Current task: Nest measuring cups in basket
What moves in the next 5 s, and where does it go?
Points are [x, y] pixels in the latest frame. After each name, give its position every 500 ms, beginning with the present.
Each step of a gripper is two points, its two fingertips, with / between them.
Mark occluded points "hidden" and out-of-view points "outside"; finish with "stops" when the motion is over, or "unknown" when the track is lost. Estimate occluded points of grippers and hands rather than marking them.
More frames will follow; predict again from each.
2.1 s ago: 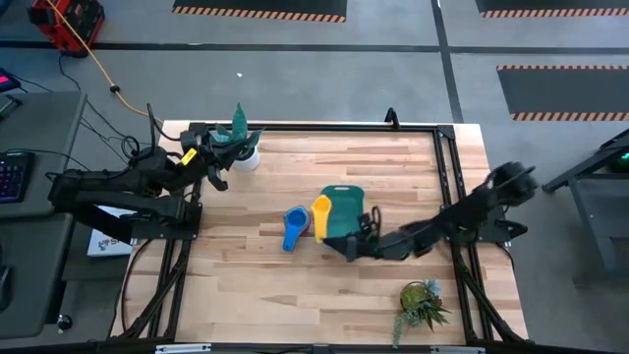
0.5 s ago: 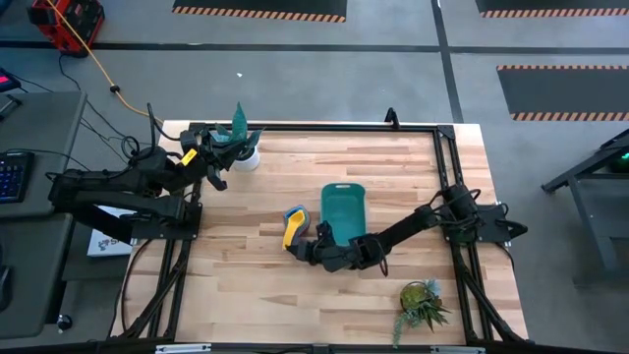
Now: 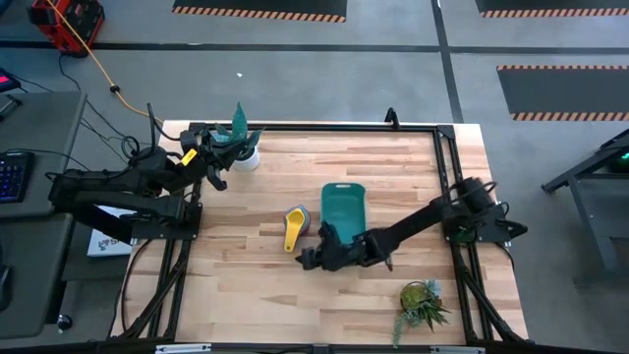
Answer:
robot's left gripper: [246, 141]/[246, 141] [252, 151]/[252, 151] [257, 178]/[259, 184] [261, 192]/[266, 201] [256, 226]/[264, 227] [265, 233]/[270, 233] [279, 236]/[285, 238] [295, 238]/[300, 239] [304, 242]/[309, 245] [307, 236]/[313, 235] [308, 234]/[311, 234]
robot's right gripper: [296, 259]/[303, 258] [338, 250]/[346, 245] [377, 233]/[387, 229] [405, 238]/[420, 233] [396, 239]/[407, 237] [390, 228]/[401, 229] stops

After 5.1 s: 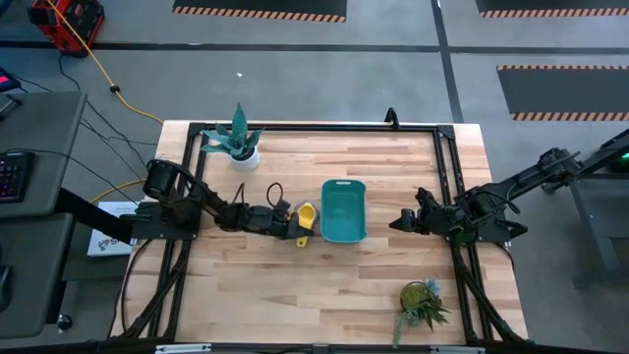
yellow measuring cup: [305, 221] [301, 207] [328, 197] [348, 199] [351, 193] [356, 196] [364, 204] [359, 196] stops
blue measuring cup: [305, 220] [301, 206] [328, 196] [348, 199] [351, 194] [356, 197] [362, 204] [357, 197] [355, 201] stops
red measuring cup: [305, 219] [302, 205] [328, 196] [348, 199] [350, 196] [354, 198] [359, 204] [354, 198] [352, 202] stops
robot's left gripper: [309, 234]/[310, 233] [292, 217]/[293, 216] [340, 209]/[342, 210] [356, 215]/[358, 213] [354, 206]/[357, 203] [365, 200]/[368, 197] [371, 214]/[373, 211] [366, 208]/[368, 206] [361, 211]/[364, 209] stops

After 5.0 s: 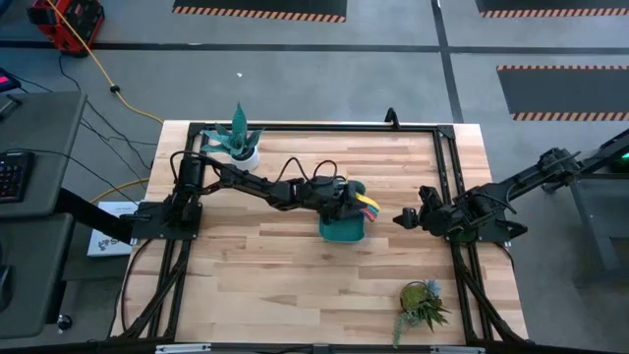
yellow measuring cup: [361, 199] [358, 199] [358, 199] [358, 199] [357, 200] [355, 204] [355, 212] stops
blue measuring cup: [358, 202] [356, 203] [356, 203] [356, 203] [355, 204] [354, 206] [353, 213] stops
red measuring cup: [354, 205] [354, 206] [354, 206] [354, 206] [353, 207] [352, 207] [351, 214] stops
robot's left gripper: [359, 213]/[365, 207] [359, 219]/[366, 214] [364, 193]/[368, 190] [322, 160]/[322, 160] [297, 175]/[297, 175] [297, 183]/[297, 183] [297, 185]/[297, 185] [295, 180]/[295, 180] [264, 163]/[264, 163] [243, 162]/[243, 162] [233, 175]/[233, 175]
robot's right gripper: [393, 220]/[406, 220] [394, 223]/[406, 223] [388, 213]/[400, 215] [382, 189]/[382, 189] [370, 186]/[370, 186] [367, 204]/[367, 204] [366, 221]/[366, 221] [372, 218]/[372, 218] [382, 176]/[382, 176] [381, 166]/[381, 166] [379, 170]/[379, 170]

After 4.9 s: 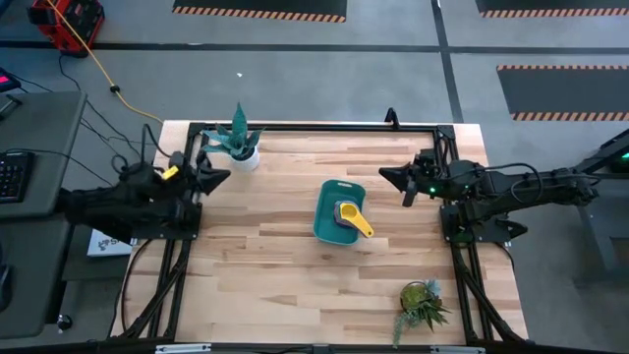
robot's left gripper: [230, 172]/[230, 172] [243, 191]/[243, 191] [248, 196]/[248, 196] stops
robot's right gripper: [379, 170]/[379, 170] [379, 173]/[379, 173] [378, 177]/[378, 177] [382, 187]/[382, 187] [390, 196]/[390, 196] [391, 211]/[391, 211] [396, 204]/[396, 204] stops

